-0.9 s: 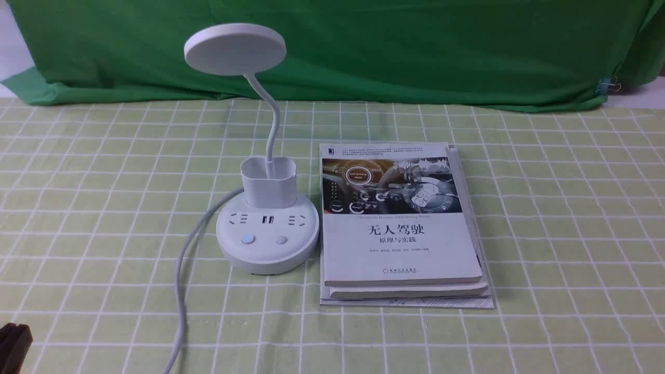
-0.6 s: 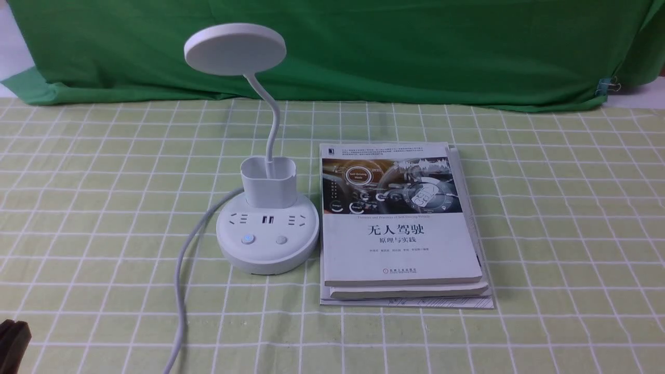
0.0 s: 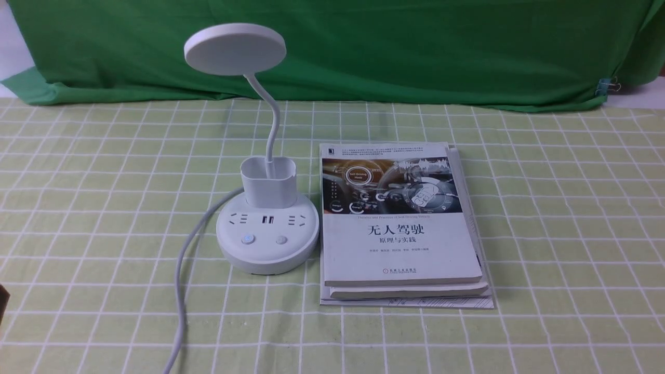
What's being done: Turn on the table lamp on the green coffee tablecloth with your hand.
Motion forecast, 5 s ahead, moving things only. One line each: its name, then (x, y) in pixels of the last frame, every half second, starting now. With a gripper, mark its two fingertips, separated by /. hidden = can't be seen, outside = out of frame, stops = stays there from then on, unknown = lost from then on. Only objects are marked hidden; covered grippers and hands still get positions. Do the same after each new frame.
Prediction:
robot's left gripper: outside outside outside (92, 206)/(94, 206) (228, 239)/(230, 239) (285, 235)/(286, 236) (285, 230)/(286, 231) (286, 233)/(287, 233) (290, 231)/(291, 231) (258, 220)/(260, 220) (174, 260)/(176, 261)

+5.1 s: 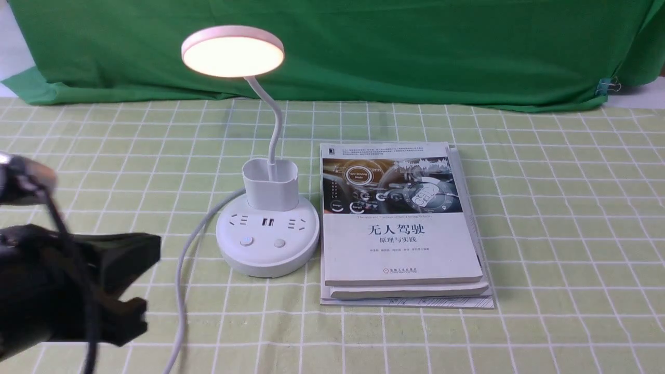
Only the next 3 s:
robot's left gripper: (155, 250)/(157, 251) (86, 226)/(88, 227) (50, 218)/(53, 218) outside stops

